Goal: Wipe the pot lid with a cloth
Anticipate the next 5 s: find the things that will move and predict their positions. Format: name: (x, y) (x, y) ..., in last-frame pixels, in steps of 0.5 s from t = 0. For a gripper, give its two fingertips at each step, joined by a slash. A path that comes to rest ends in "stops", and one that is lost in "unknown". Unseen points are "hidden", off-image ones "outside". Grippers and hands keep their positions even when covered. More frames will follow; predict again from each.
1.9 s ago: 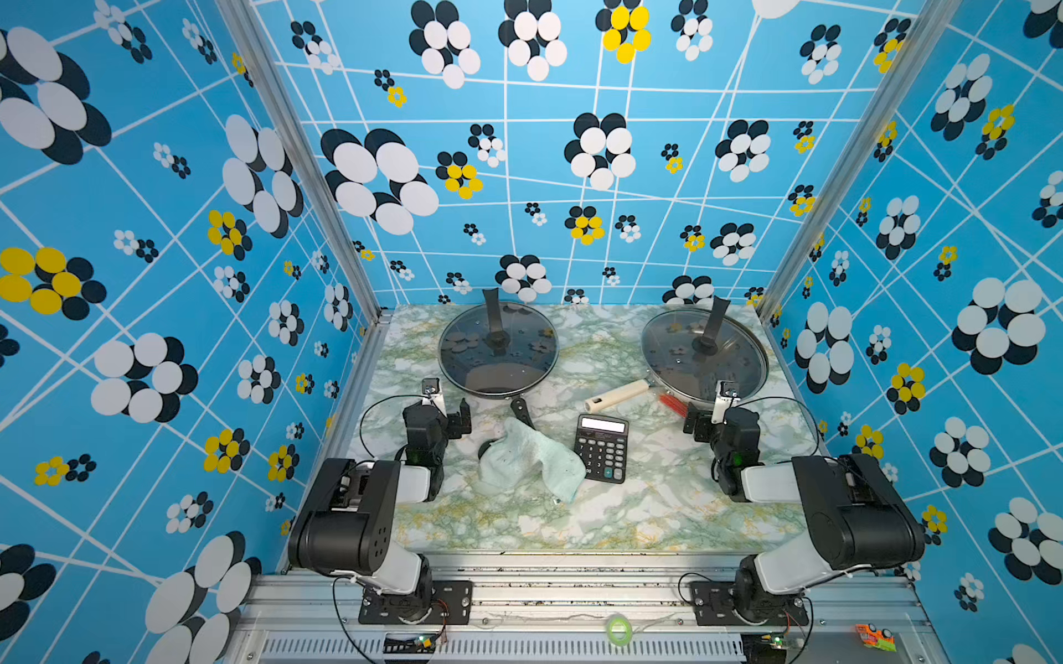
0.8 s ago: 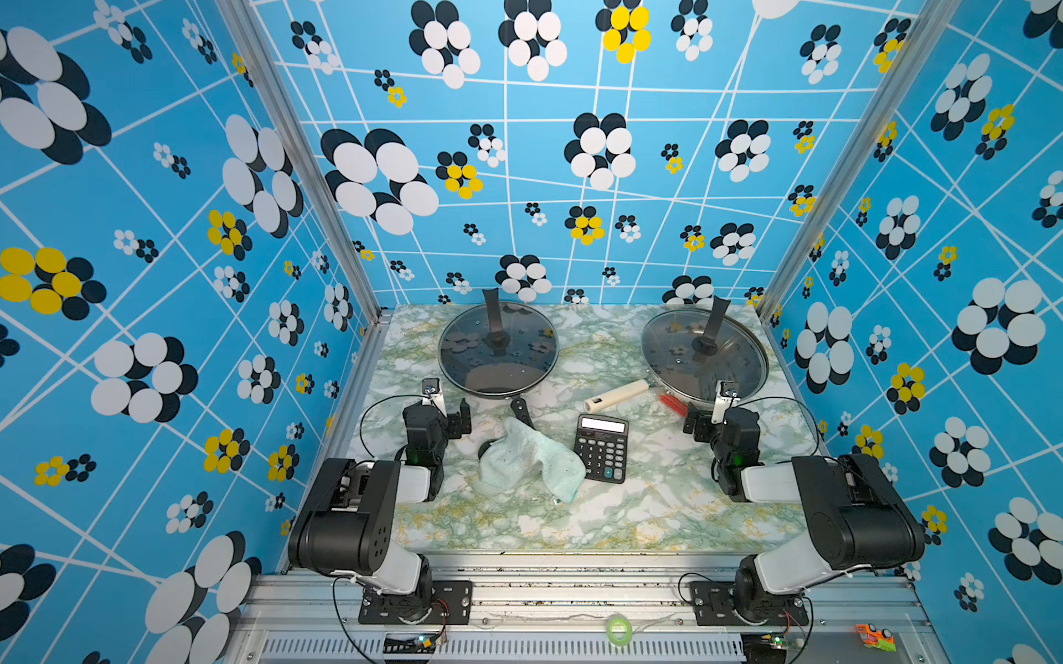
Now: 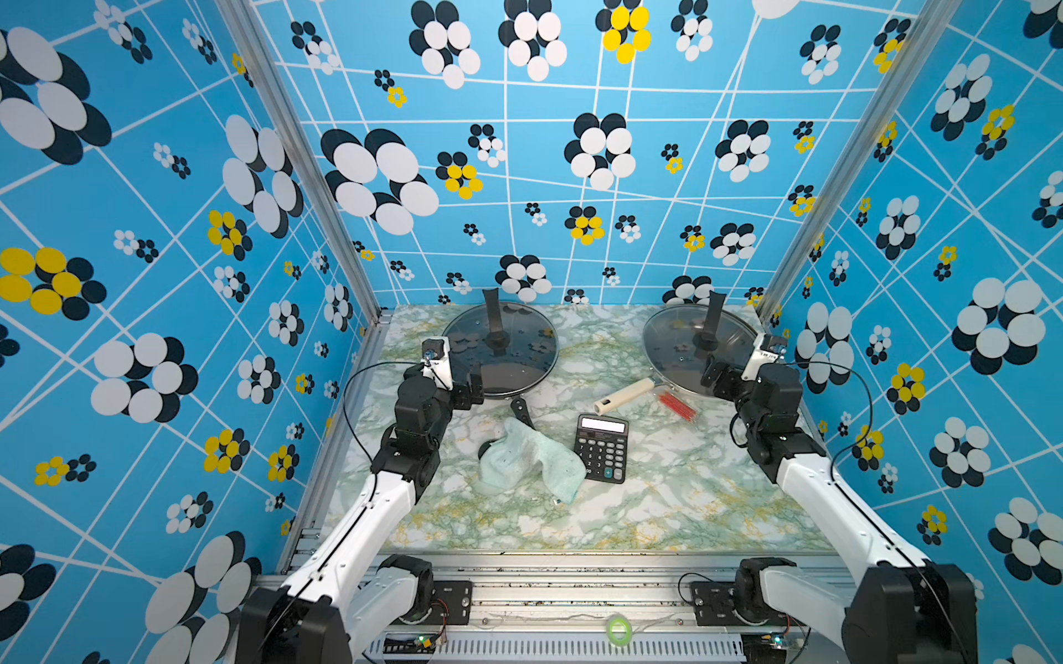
glass pot lid: (704, 350) (704, 350) (704, 350) (704, 350) (704, 350) (704, 350) (704, 350) (707, 349) (711, 344) (703, 338) (668, 341)
robot's left gripper: (433, 361)/(479, 363) (502, 352)/(543, 344) (526, 343)/(568, 337) (540, 364)/(585, 374) (534, 365)/(579, 376) (533, 363)/(578, 373) (533, 363)/(578, 372) (529, 366)/(574, 376) (527, 365)/(572, 374) (523, 369)/(569, 377) (502, 390)/(548, 395)
robot's right gripper: (710, 355)/(752, 368) (662, 350)/(688, 374) (657, 321)/(681, 346) (703, 328)/(734, 342) (706, 329)/(731, 338) (707, 327)/(725, 335) (706, 327)/(723, 336) (705, 331)/(716, 336) (707, 327)/(718, 331) (712, 327)/(724, 331) (678, 321)/(688, 327)

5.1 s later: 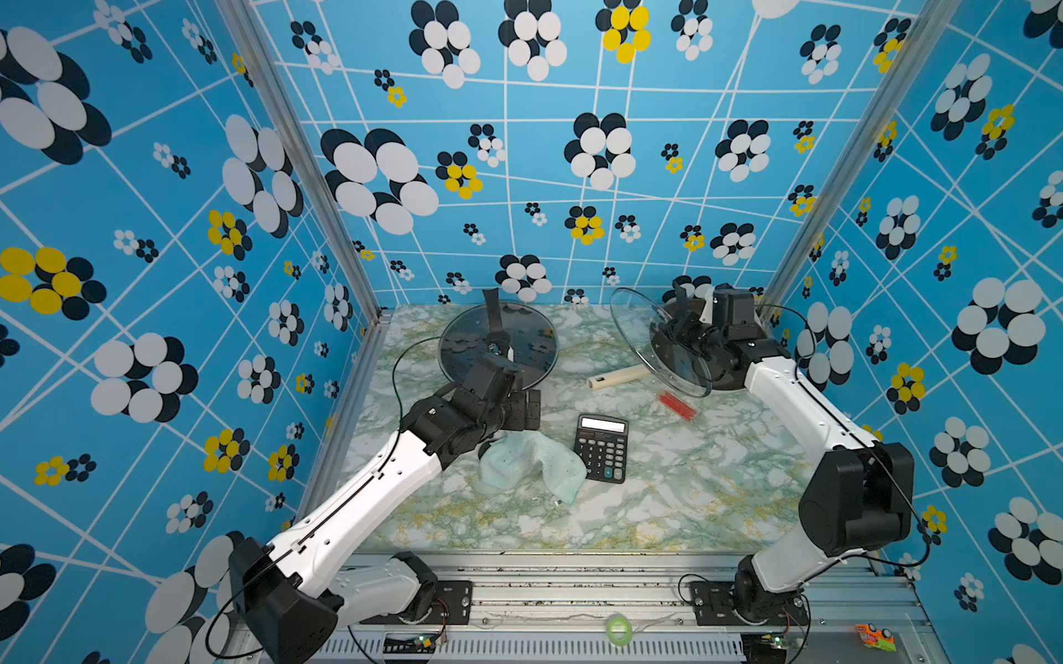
glass pot lid: (659, 342) (651, 345) (659, 354) (666, 350) (640, 329) (623, 287) (616, 290) (613, 279) (625, 249) (621, 279) (622, 274)
pale green cloth: (531, 461) (536, 465) (541, 468) (545, 456) (553, 372) (590, 319) (608, 292) (584, 273) (623, 314) (613, 261) (594, 267)
robot's left gripper: (491, 401)/(538, 405) (504, 463)/(547, 480) (522, 456)/(547, 469) (540, 453)/(543, 454) (542, 369)/(544, 370) (593, 314)/(595, 315) (622, 273)/(623, 273) (590, 246)/(592, 246) (640, 307)/(641, 307) (623, 249)/(625, 249) (625, 290)/(627, 290)
robot's right gripper: (668, 323)/(677, 330) (661, 328)/(670, 334) (666, 334)/(676, 340) (671, 331)/(682, 337) (650, 311)/(657, 319) (636, 269)/(635, 279) (623, 281)/(621, 291) (619, 276)/(615, 285) (633, 236)/(627, 245) (624, 263)/(619, 272) (629, 255)/(623, 264)

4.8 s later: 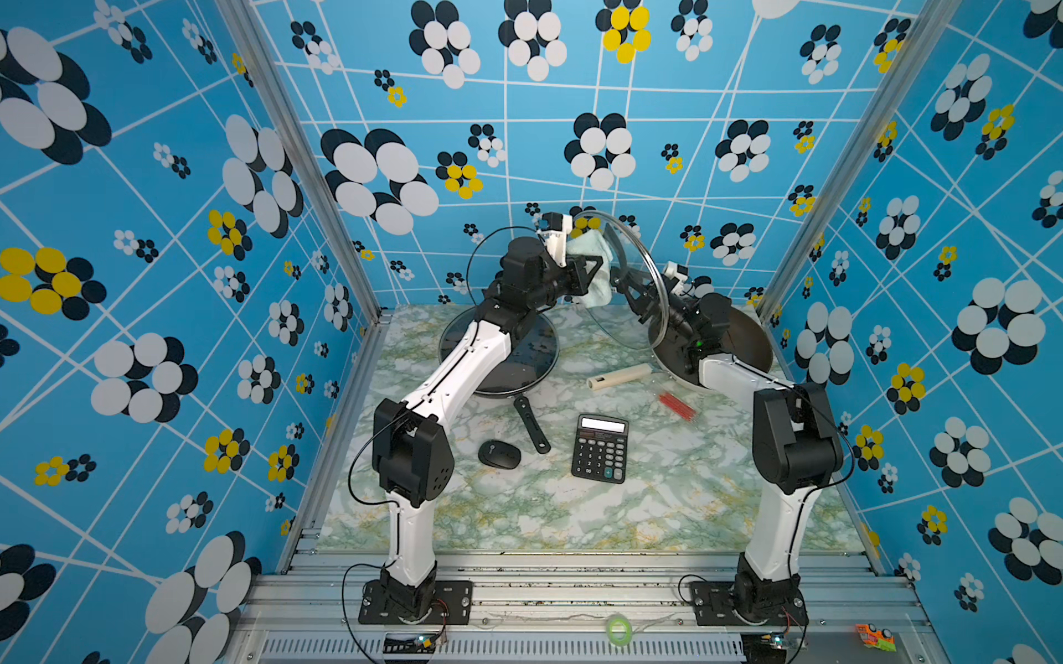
glass pot lid: (623, 279) (621, 267) (617, 264) (616, 255) (614, 257) (608, 262) (610, 241) (610, 240) (606, 247) (606, 233) (612, 234)
pale green cloth: (588, 267) (604, 267) (587, 258) (603, 276) (611, 265) (580, 236) (600, 261) (600, 248) (575, 227) (576, 254) (612, 270)
robot's left gripper: (601, 262)/(603, 262) (654, 303)/(656, 304) (587, 238)/(589, 238) (623, 285)/(625, 285) (639, 254)/(640, 254) (574, 211)/(575, 210) (616, 257)/(618, 257) (633, 240)/(634, 240) (569, 196)/(570, 196) (585, 240)/(586, 240) (637, 266)/(638, 266)
robot's right gripper: (626, 267)/(621, 275) (636, 242)/(629, 250) (625, 253)/(619, 261) (631, 227)/(625, 235) (624, 238)/(619, 247) (612, 252)/(608, 261) (621, 220)/(617, 229) (623, 224)/(619, 233) (611, 240)/(608, 248) (620, 215)/(615, 223) (632, 213)/(627, 220)

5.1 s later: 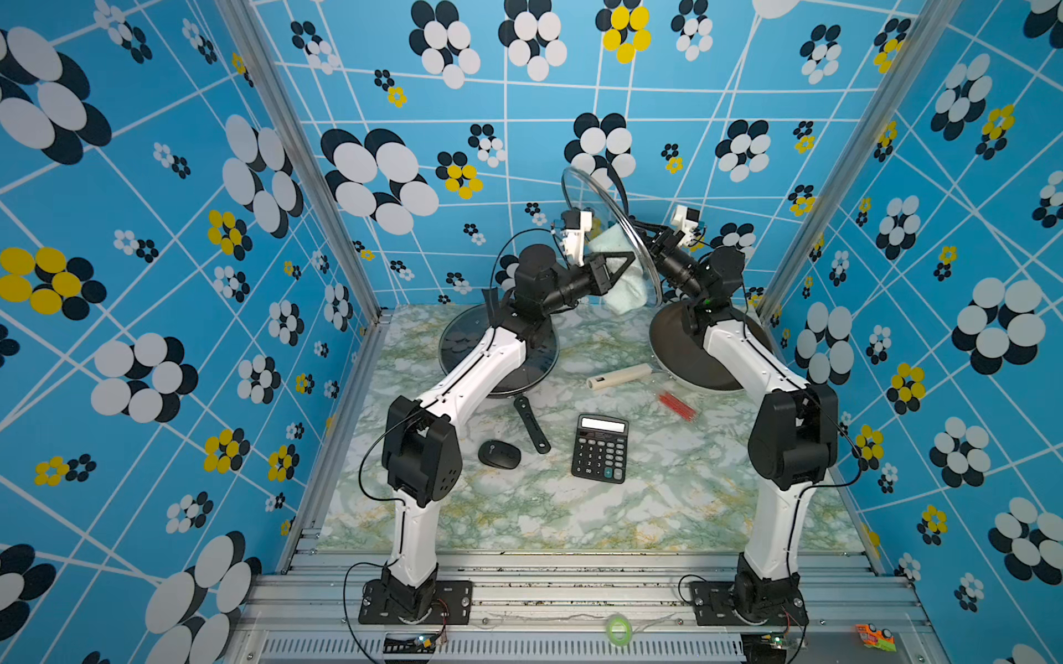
glass pot lid: (613, 236) (610, 264) (616, 252) (626, 289) (627, 305) (627, 322) (623, 334) (616, 352) (611, 352) (623, 351) (629, 346)
pale green cloth: (618, 271) (590, 249) (605, 290) (530, 286) (573, 326) (575, 322) (567, 296) (545, 272) (671, 297) (602, 295) (558, 292)
robot's left gripper: (630, 254)/(631, 254) (601, 236)/(602, 236) (612, 280)/(613, 280) (536, 279)/(539, 279) (595, 321)/(598, 321) (569, 317)/(571, 316) (580, 291)/(582, 290) (545, 264)/(547, 263) (663, 296)/(665, 297) (591, 292)/(593, 292) (525, 305)/(527, 305)
robot's right gripper: (626, 221)/(622, 229) (621, 247)/(618, 256) (631, 235)/(627, 242) (637, 265)/(646, 268) (608, 292)/(620, 290) (611, 306)/(623, 301) (603, 323)/(615, 315) (591, 351)/(599, 340) (584, 355)/(591, 344) (592, 352)/(599, 341) (606, 344)/(615, 333)

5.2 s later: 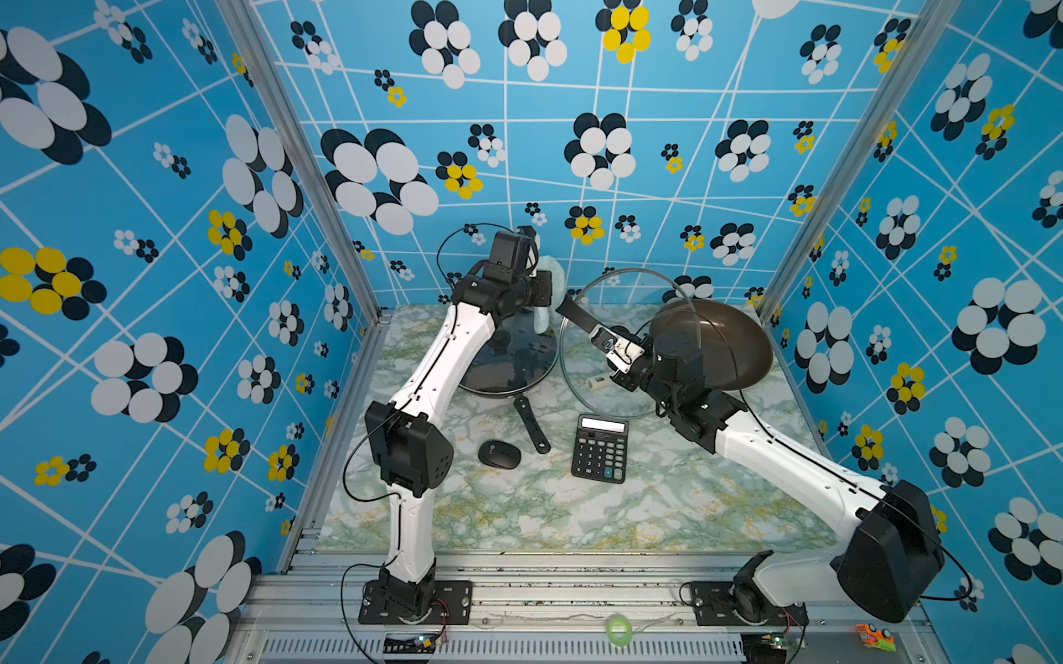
glass pot lid: (630, 344) (625, 346) (620, 352) (624, 351) (622, 344) (618, 347) (621, 347) (625, 328) (609, 325) stops
pale green cloth: (546, 290) (619, 262) (626, 284) (573, 289) (592, 263) (642, 290) (572, 288) (528, 266) (600, 255) (612, 265) (531, 273)
robot's left gripper: (544, 285)/(546, 285) (637, 268)/(639, 269) (630, 290)/(632, 291) (549, 291)/(551, 292) (603, 264)/(606, 265) (629, 294)/(632, 294) (555, 288)/(557, 288) (504, 263)/(507, 262) (590, 249)/(592, 250) (610, 271)/(612, 272) (511, 269)/(513, 269)
robot's right gripper: (605, 343)/(614, 332) (598, 350)/(606, 339) (597, 354)/(605, 342) (598, 353)/(605, 341) (598, 345)/(606, 333) (597, 346)/(604, 335) (597, 350)/(604, 338) (602, 326)/(611, 316) (585, 329)/(591, 318) (574, 330)/(581, 319) (575, 327)/(582, 316)

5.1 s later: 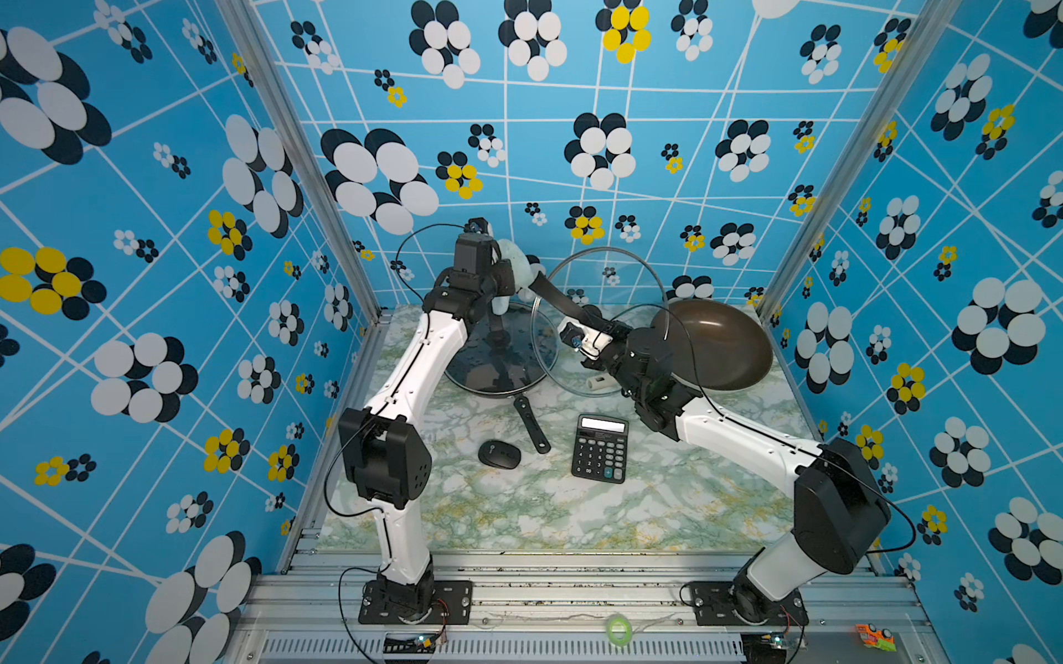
glass pot lid: (601, 322) (608, 287) (665, 248) (636, 237) (639, 204) (650, 204) (656, 203) (645, 209) stops
pale green cloth: (512, 274) (488, 269) (540, 265) (584, 210) (603, 241) (622, 302) (595, 199) (599, 226) (604, 242) (597, 225) (593, 214)
robot's left gripper: (498, 270)/(500, 270) (482, 270)/(484, 270) (547, 263)/(549, 263) (578, 202)/(580, 202) (614, 235)/(616, 235) (607, 310)/(609, 310) (600, 190)/(602, 190) (605, 210)/(607, 209) (612, 233)/(613, 232) (603, 208)/(605, 208) (581, 186)/(583, 185)
robot's right gripper: (577, 320)/(586, 310) (609, 264)/(622, 262) (687, 238)/(686, 248) (646, 227)/(641, 237) (655, 193)/(647, 200) (669, 190)/(661, 196) (672, 190)/(662, 196) (662, 190)/(652, 196) stops

